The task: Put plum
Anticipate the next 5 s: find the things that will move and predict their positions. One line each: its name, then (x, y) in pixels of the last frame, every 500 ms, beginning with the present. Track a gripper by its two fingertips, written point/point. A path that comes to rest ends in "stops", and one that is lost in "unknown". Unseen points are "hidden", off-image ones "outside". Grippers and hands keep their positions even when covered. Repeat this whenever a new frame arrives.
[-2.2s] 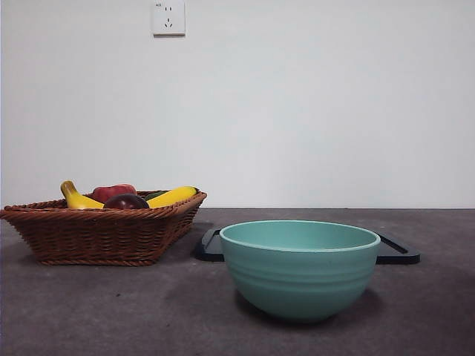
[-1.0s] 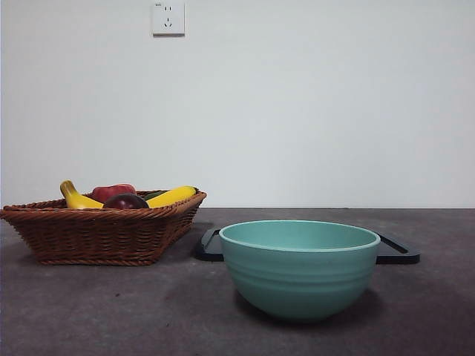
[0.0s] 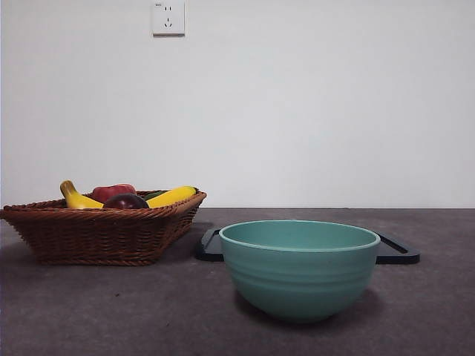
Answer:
dark red plum: (126, 215) (126, 215) (126, 215) (126, 215) (126, 215) (126, 215) (126, 215) (126, 215) (138, 159) (223, 105) (288, 205)
left gripper: outside outside outside outside (63, 104)/(118, 83) (93, 188)/(145, 180) (102, 215)/(151, 211) (107, 221)/(148, 220) (119, 164)/(158, 163) (197, 114)/(247, 100) (260, 210)/(317, 208)

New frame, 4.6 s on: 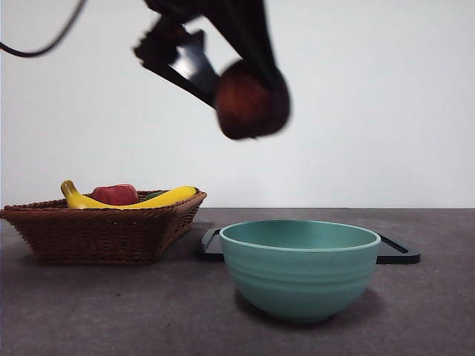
dark red plum: (252, 99) (297, 233) (296, 254) (299, 259) (300, 259) (300, 259) (300, 259) (300, 259) (300, 259) (284, 212) (283, 196)
teal bowl: (300, 270) (300, 270) (297, 269) (298, 270) (298, 270) (298, 270) (298, 270) (298, 270) (298, 270) (282, 222) (281, 204)
left gripper: (225, 111)/(278, 92) (269, 236)/(327, 239) (271, 259)/(331, 261) (284, 194)/(344, 184) outside (49, 37)/(63, 0) (41, 32)/(56, 0) (37, 30)/(52, 0) stops
right gripper: outside outside outside outside outside outside outside (365, 152)/(419, 185) (342, 223)/(375, 236) (321, 204)/(338, 209) (317, 189)/(327, 193)

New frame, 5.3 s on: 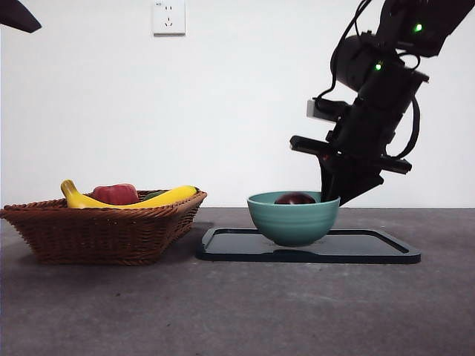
left gripper: (37, 30)/(52, 0) (37, 30)/(52, 0) (38, 29)/(53, 0) (39, 29)/(53, 0) (44, 26)/(58, 0) (45, 25)/(59, 0) (111, 36)/(136, 0) (196, 71)/(232, 35) (260, 140)/(299, 122) (277, 184)/(317, 175) (280, 199)/(319, 196)
right gripper: (325, 205)/(332, 208) (321, 211)/(341, 217) (356, 126)/(383, 141) (404, 16)/(433, 40) (445, 0)/(469, 24) (445, 0)/(469, 25) (449, 0)/(471, 26) (450, 0)/(471, 26) (455, 0)/(473, 27) (463, 0)/(474, 29) (464, 1)/(474, 29)

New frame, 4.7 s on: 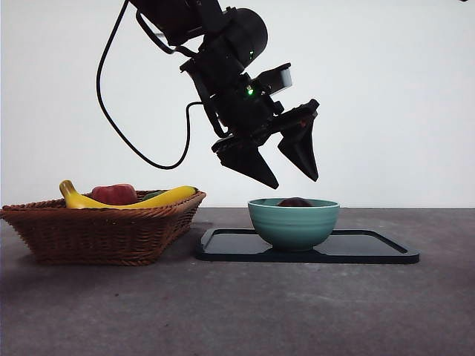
dark red plum: (295, 217) (295, 217) (296, 214) (302, 201) (275, 83) (176, 9) (126, 99) (122, 189) (126, 213) stops
left gripper: (277, 188)/(316, 180) (281, 206)/(321, 205) (281, 214)/(317, 214) (287, 197)/(323, 201) (258, 83)/(292, 75) (158, 9)/(193, 7) (106, 95)/(144, 93) (106, 182)/(142, 184) (109, 211)/(146, 212) (103, 173)/(144, 169) (81, 85)/(120, 48)
right gripper: (464, 1)/(474, 29) (464, 1)/(474, 29) (464, 1)/(474, 29) (464, 1)/(474, 29) (464, 1)/(474, 29) (464, 1)/(474, 29) (464, 1)/(474, 29) (464, 1)/(474, 29) (463, 1)/(474, 29) (463, 1)/(474, 29) (453, 0)/(473, 27)

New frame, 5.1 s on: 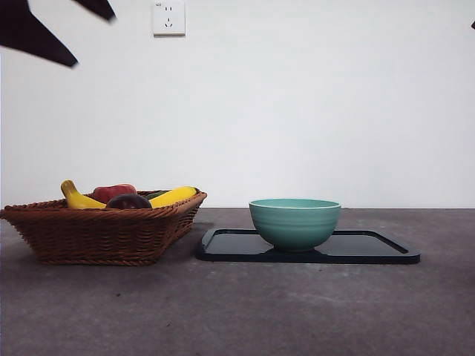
teal bowl: (295, 224) (295, 224) (295, 224) (295, 224) (295, 224) (295, 224) (296, 223) (306, 159) (317, 101) (311, 210) (311, 259)
left gripper: (76, 65)/(114, 19) (27, 33)/(48, 0) stops
right gripper: (450, 0)/(472, 27) (450, 0)/(472, 27) (428, 19)/(455, 44) (369, 77)/(408, 96) (332, 176)/(366, 186) (326, 204)/(344, 208) (331, 211)/(341, 215) (342, 148)/(349, 150) (363, 82)/(375, 86) (354, 185)/(366, 191) (352, 233)/(364, 238)

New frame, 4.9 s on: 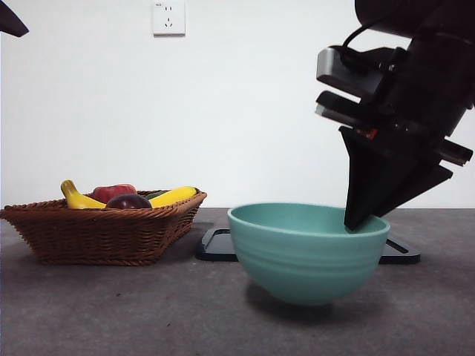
teal bowl: (308, 253) (317, 272) (313, 274) stops
left gripper: (26, 33)/(47, 0) (26, 33)/(47, 0) (26, 33)/(47, 0) (26, 33)/(47, 0) (26, 33)/(47, 0) (27, 31)/(47, 0) (35, 5)/(40, 0) (36, 4)/(39, 0) outside outside outside
right gripper: (350, 228)/(361, 234) (358, 245)/(371, 250) (344, 231)/(383, 233) (350, 29)/(384, 60) (410, 7)/(440, 55) (410, 8)/(440, 55) (421, 27)/(429, 36) stops

